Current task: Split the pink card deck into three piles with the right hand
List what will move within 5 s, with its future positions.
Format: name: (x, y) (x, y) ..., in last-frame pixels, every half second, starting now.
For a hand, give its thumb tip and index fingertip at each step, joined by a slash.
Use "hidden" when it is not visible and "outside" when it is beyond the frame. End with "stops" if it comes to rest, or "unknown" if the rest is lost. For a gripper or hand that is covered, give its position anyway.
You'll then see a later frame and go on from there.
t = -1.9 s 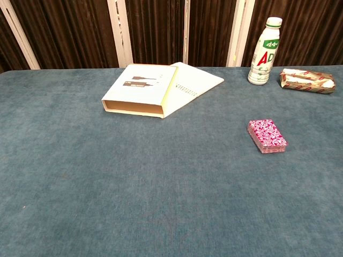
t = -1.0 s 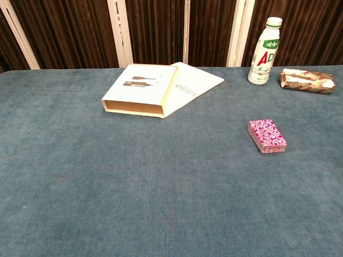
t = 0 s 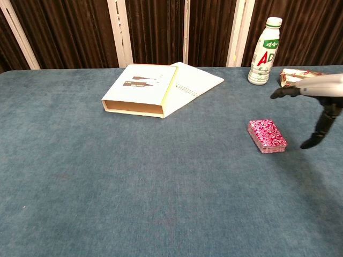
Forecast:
pink card stack: (267, 134) (267, 134) (267, 134) (267, 134) (267, 134) (267, 134) (268, 135) (267, 134) (277, 128) (294, 131) (297, 134)
right robot hand: (302, 147)/(272, 97) (284, 139)/(265, 104) (275, 141)/(259, 106) (271, 142)/(259, 110) (270, 148)/(261, 116) (271, 150)/(263, 119) (269, 152)/(263, 121) (267, 150)/(262, 120) (277, 143)/(272, 114) (295, 147)/(288, 117) (298, 146)/(289, 115)

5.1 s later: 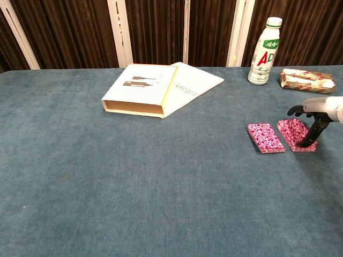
pink card stack: (266, 138) (266, 138) (266, 138) (266, 138) (267, 139) (268, 140) (265, 139) (257, 139) (232, 145) (215, 154) (215, 153)
right robot hand: (297, 145)/(288, 114) (287, 142)/(274, 110) (275, 151)/(260, 114) (267, 156)/(254, 117) (270, 156)/(258, 126) (270, 155)/(259, 127) (265, 153)/(257, 125) (258, 153)/(249, 124) (234, 162)/(223, 130) (223, 171)/(210, 136) (250, 164)/(228, 122)

